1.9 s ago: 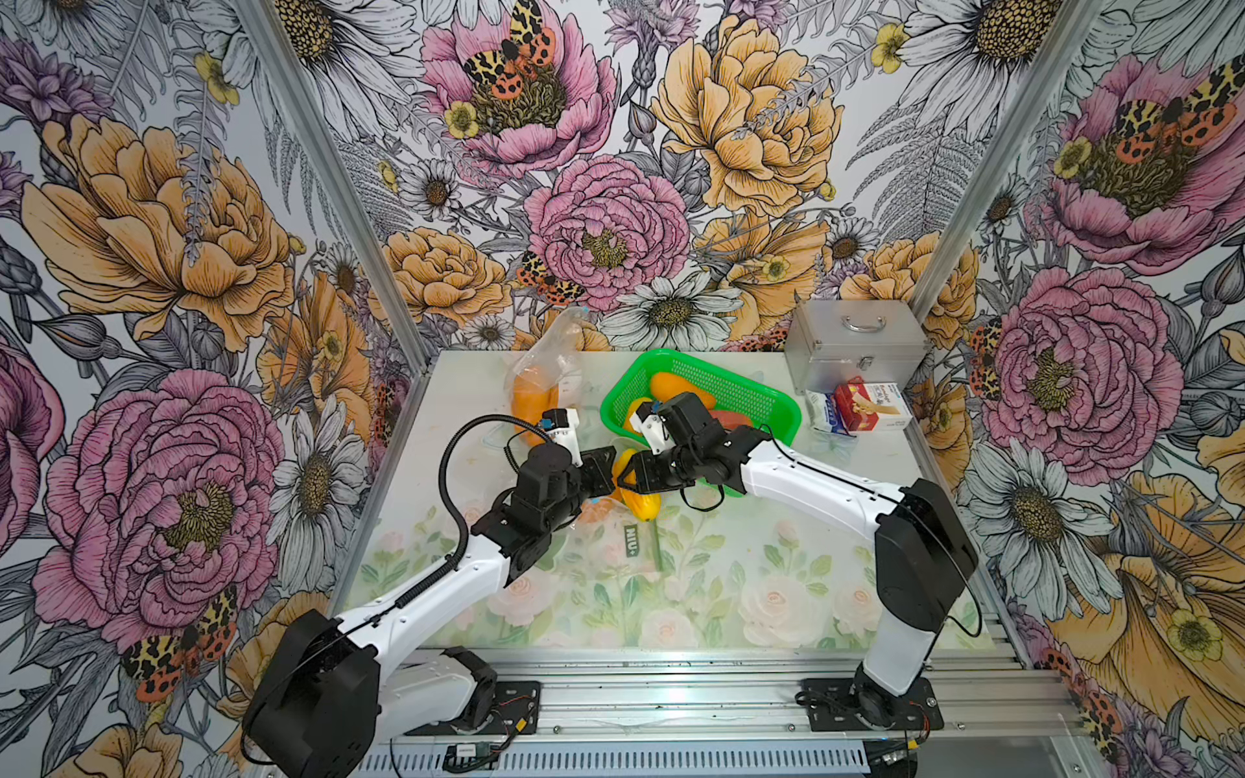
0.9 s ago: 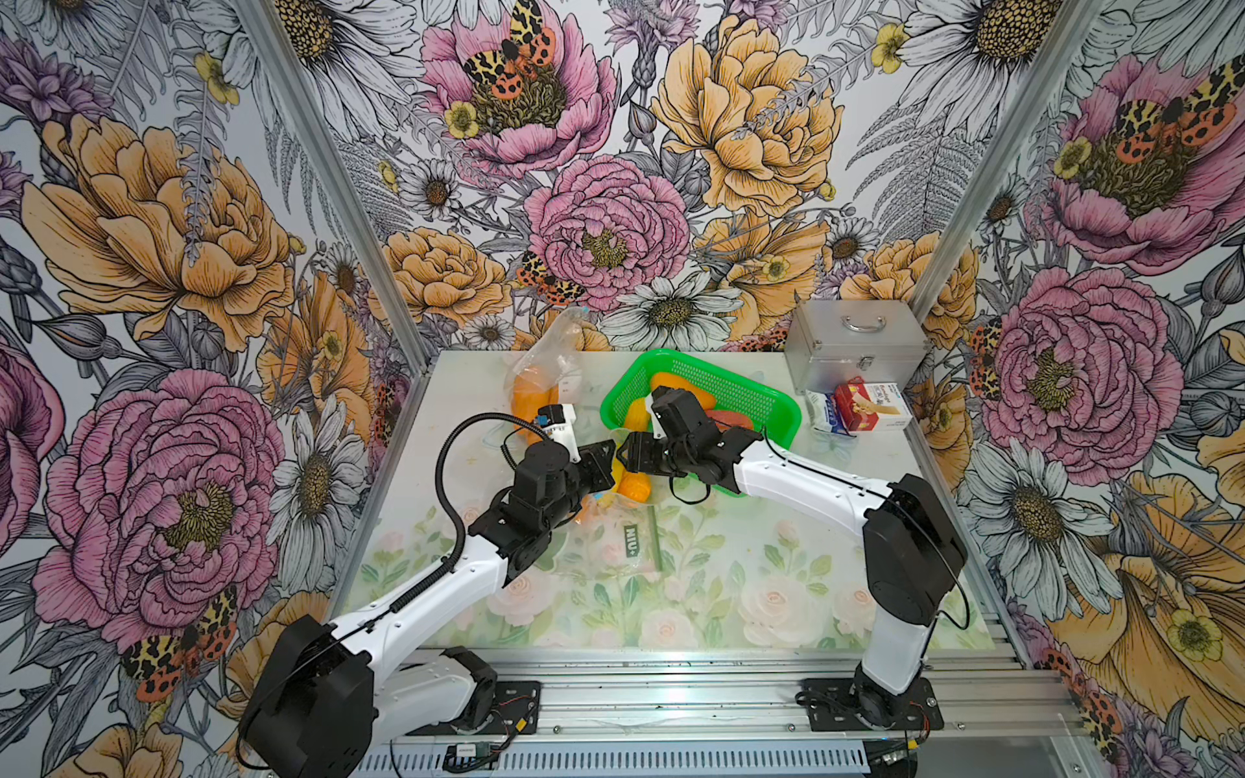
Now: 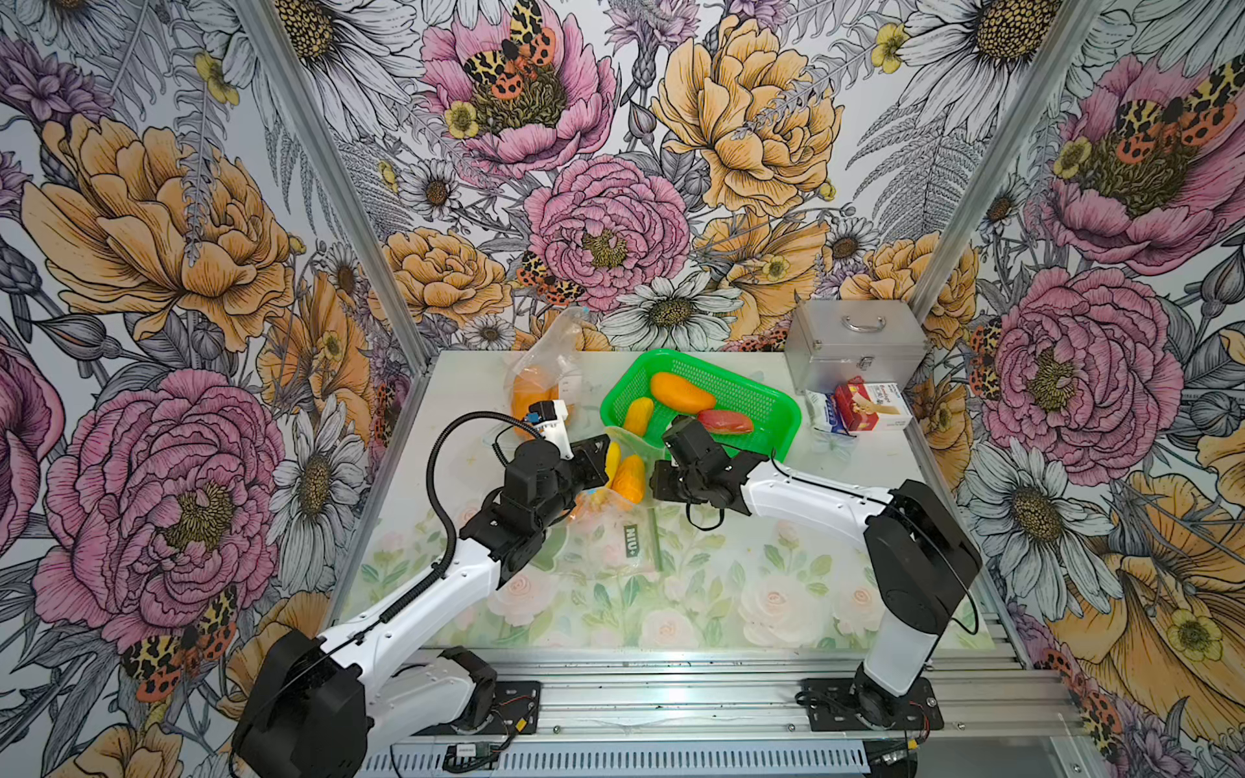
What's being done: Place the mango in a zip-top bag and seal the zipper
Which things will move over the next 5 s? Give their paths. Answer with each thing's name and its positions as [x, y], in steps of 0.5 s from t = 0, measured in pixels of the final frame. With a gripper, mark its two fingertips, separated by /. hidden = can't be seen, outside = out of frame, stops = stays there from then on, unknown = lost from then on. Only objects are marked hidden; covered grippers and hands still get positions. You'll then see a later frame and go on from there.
clear zip-top bag with blue slider: [613, 480] [630, 453] [671, 486] [684, 489] [689, 490] [689, 490] [689, 490] [697, 485] [697, 485] [691, 489] [688, 496]
orange mango: [628, 480] [636, 477] [681, 521] [689, 524] [693, 525] [693, 525] [693, 525] [705, 527] [704, 540] [691, 549] [687, 547]
yellow mango: [605, 469] [615, 465] [656, 523] [658, 526] [659, 527] [659, 527] [659, 527] [667, 520] [665, 520] [654, 525] [650, 521]
robot's left gripper: [607, 438]/[607, 438] [605, 400]/[605, 400] [645, 436]/[654, 440] [586, 422]/[626, 448] [593, 487]/[630, 528] [636, 492]/[668, 542] [644, 467]/[666, 497] [649, 458]/[649, 459] [646, 439]/[646, 439] stops
robot's right gripper: [651, 482]/[662, 483] [667, 424]/[667, 424] [705, 435]/[705, 435] [730, 439]/[730, 439] [733, 441]/[734, 441] [735, 440]/[735, 440] [735, 440]/[735, 440] [742, 440]/[742, 440] [767, 444]/[780, 448] [721, 405]/[758, 392] [656, 441]/[668, 405]

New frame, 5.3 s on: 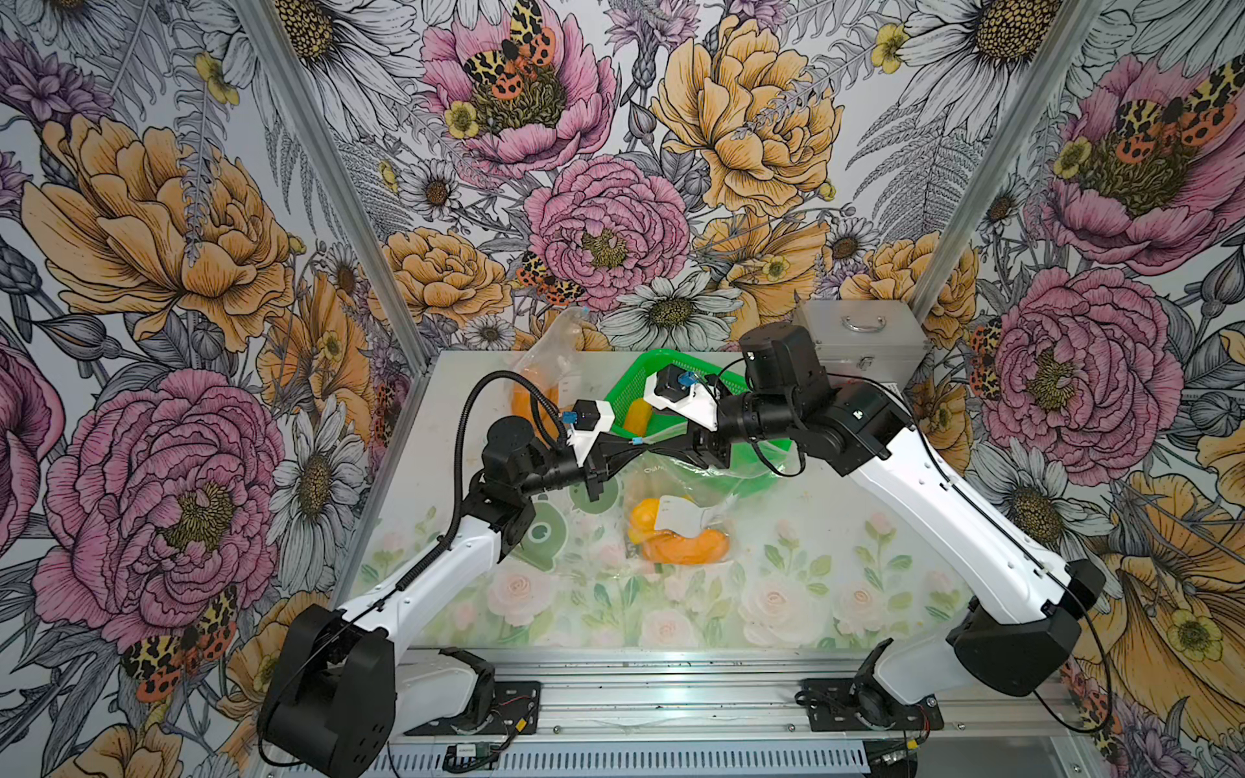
clear zip-top bag with blue slider: [687, 502] [686, 504] [685, 504] [679, 504] [665, 504] [681, 502] [681, 502] [670, 503] [660, 505] [651, 506] [662, 502]
orange mango: [685, 547] [684, 547] [681, 548] [677, 548] [667, 547] [669, 545] [669, 545] [664, 545] stops
yellow mango: [648, 517] [647, 520] [646, 521] [641, 523] [630, 529] [636, 515] [638, 515] [630, 520] [621, 525] [614, 529] [620, 519]
robot's left gripper: [647, 445]/[647, 446] [646, 448]/[646, 448] [646, 448]/[646, 448] [642, 446]/[642, 446] [641, 447]/[641, 448] [638, 441]/[643, 459] [640, 429]/[646, 446] [649, 438]/[649, 438] [634, 435]/[634, 436] [622, 434]/[623, 434] [596, 419]/[596, 420]
robot's right gripper: [649, 447]/[654, 412] [637, 448]/[640, 423] [635, 446]/[636, 437] [636, 443]/[636, 440] [641, 442]/[641, 439] [650, 440]/[650, 438] [650, 441]/[650, 438] [650, 440]/[650, 438] [646, 436]/[646, 433] [643, 437]/[643, 434] [665, 434]/[666, 431]

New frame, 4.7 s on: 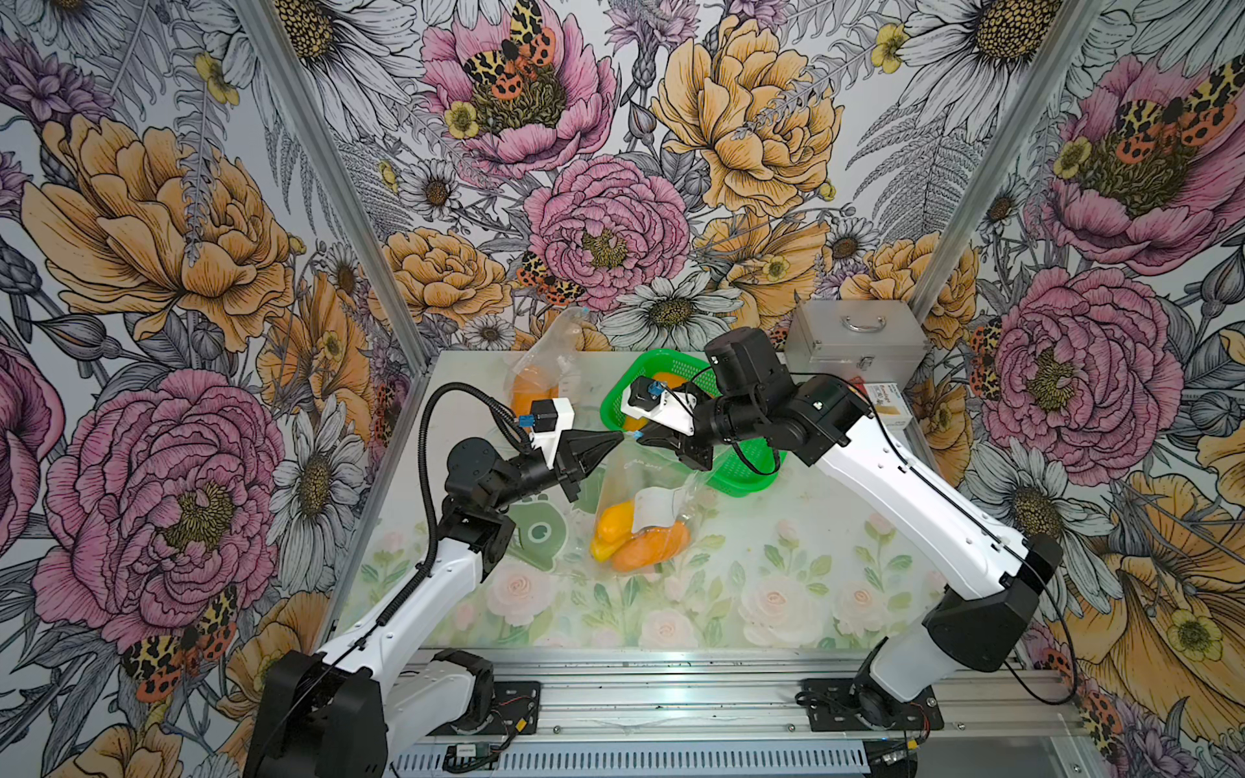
clear zip-top bag with blue slider: [650, 506] [671, 500] [679, 497] stops
orange mango: [652, 547] [660, 540] [665, 538] [665, 539] [665, 539] [665, 540] [669, 541] stops
yellow mango: [613, 529] [625, 512] [631, 508] [632, 510] [632, 511] [633, 512] [640, 510] stops
robot's left gripper: [620, 434]/[620, 434] [594, 419]/[594, 419] [633, 418]/[643, 442] [653, 417]/[659, 437] [657, 430]/[657, 430] [642, 424]/[642, 424] [620, 411]/[620, 411] [657, 419]/[664, 447] [667, 433]/[667, 433] stops
robot's right gripper: [643, 438]/[643, 435] [674, 432]/[674, 429] [669, 434]/[670, 432] [666, 437]/[666, 435] [664, 437]/[664, 434] [656, 430]/[657, 428] [678, 433]/[678, 431] [677, 437]/[677, 434] [671, 444]/[675, 425] [667, 434]/[670, 423] [667, 429]/[668, 427]

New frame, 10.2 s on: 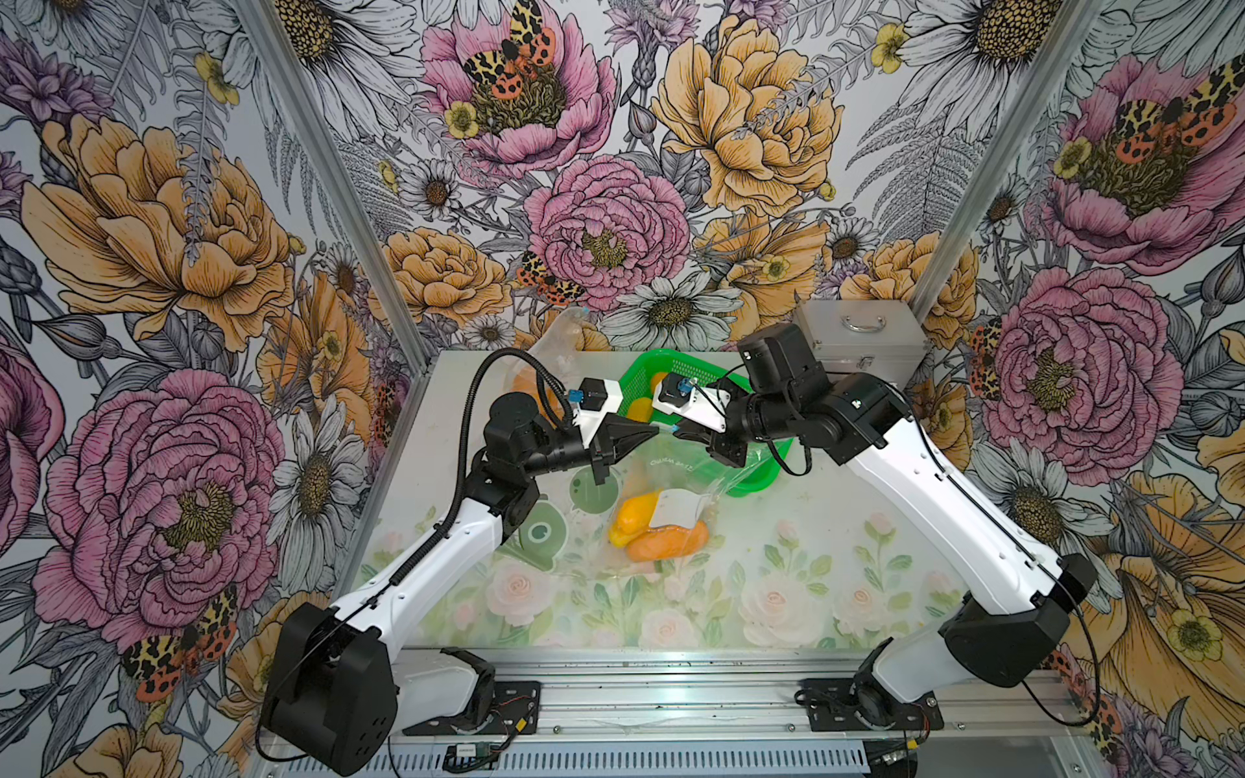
clear zip-top bag with blue slider: [667, 498] [652, 486] [632, 469] [624, 461] [621, 466] [619, 463] [615, 467] [622, 470] [635, 476] [642, 482] [643, 486]
orange mango: [667, 541] [650, 529] [622, 527] [622, 513] [617, 521] [615, 514] [613, 521] [619, 522] [627, 526] stops
yellow mango: [634, 517] [624, 496] [593, 494] [601, 478] [592, 488] [593, 481] [588, 486] [597, 487] [612, 489] [622, 491] [624, 491]
robot's left gripper: [656, 428]/[656, 428] [620, 416]/[620, 416] [565, 389]/[565, 389] [551, 390]/[551, 390] [548, 388]/[548, 388] [549, 392]/[549, 392] [540, 393]/[540, 394] [550, 385]/[579, 424] [630, 377]/[651, 431] [654, 421]/[659, 445] [655, 440]/[655, 440]
robot's right gripper: [679, 431]/[679, 429] [683, 431]/[684, 428] [698, 429]/[698, 427] [703, 434]/[703, 432] [699, 432]/[700, 429] [697, 437]/[698, 435] [693, 432]/[693, 429] [711, 445]/[711, 442] [703, 451]/[703, 448] [699, 449]/[699, 446] [690, 455]/[695, 437]

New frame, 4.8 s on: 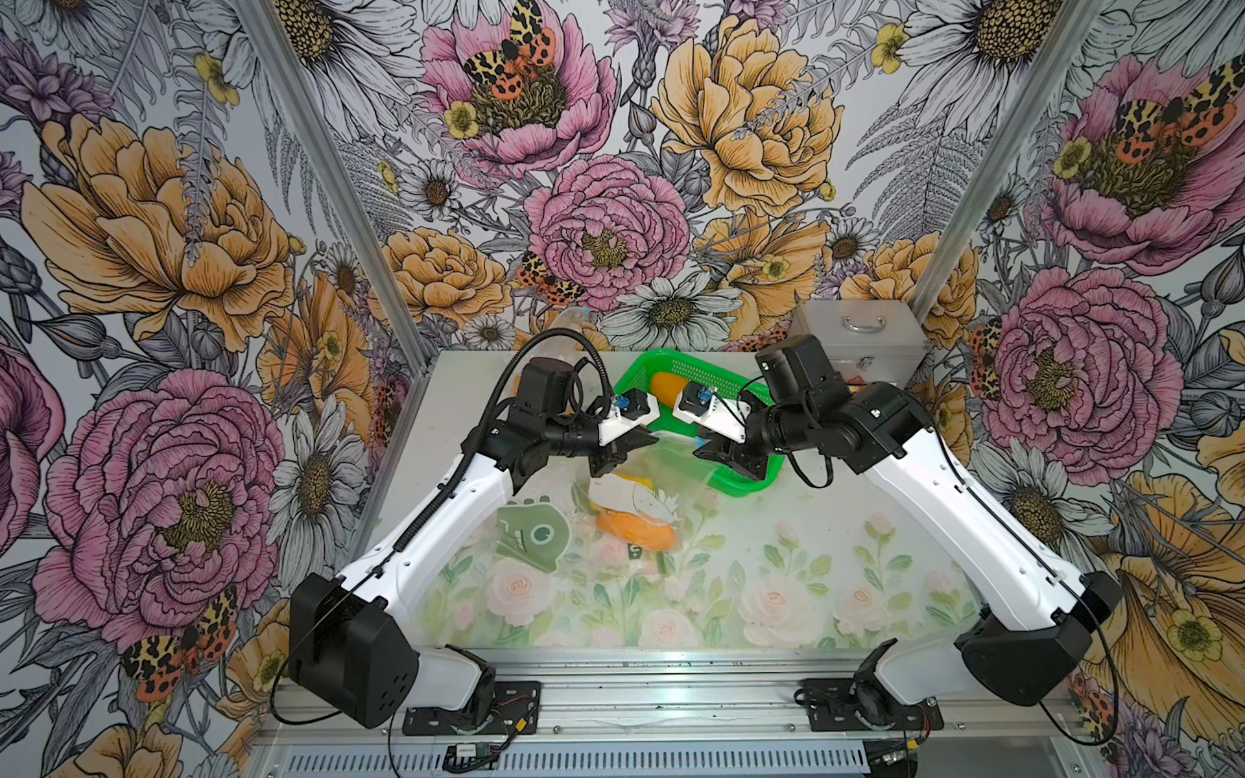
clear zip-top bag with blue slider: [644, 486] [642, 486] [642, 486] [640, 483] [633, 476] [606, 446] [544, 416] [426, 424] [441, 430] [456, 436] [459, 439]
orange mango: [636, 529] [636, 529] [636, 529] [636, 527] [637, 520] [621, 492] [567, 460] [445, 457] [462, 461] [479, 466] [482, 467]
yellow mango: [624, 492] [624, 490] [624, 490] [624, 488] [615, 492] [582, 486] [517, 480] [407, 494] [428, 490] [449, 485] [453, 484]
robot's left gripper: [656, 439]/[656, 440] [654, 438]/[654, 439] [652, 436]/[652, 437] [644, 435]/[645, 435] [640, 431]/[640, 432] [600, 403]/[600, 403] [515, 359]/[516, 359] [393, 365]/[394, 365] [415, 390]/[416, 390] [423, 375]/[443, 368] [412, 383]/[464, 366]
robot's right gripper: [695, 454]/[699, 438] [688, 450]/[691, 438] [688, 443]/[689, 440] [688, 439]/[688, 436] [698, 438]/[698, 435] [703, 456]/[725, 401] [725, 411]/[769, 367] [720, 407]/[768, 372] [707, 408]/[754, 379] [702, 408]/[751, 387] [694, 432]/[743, 420]

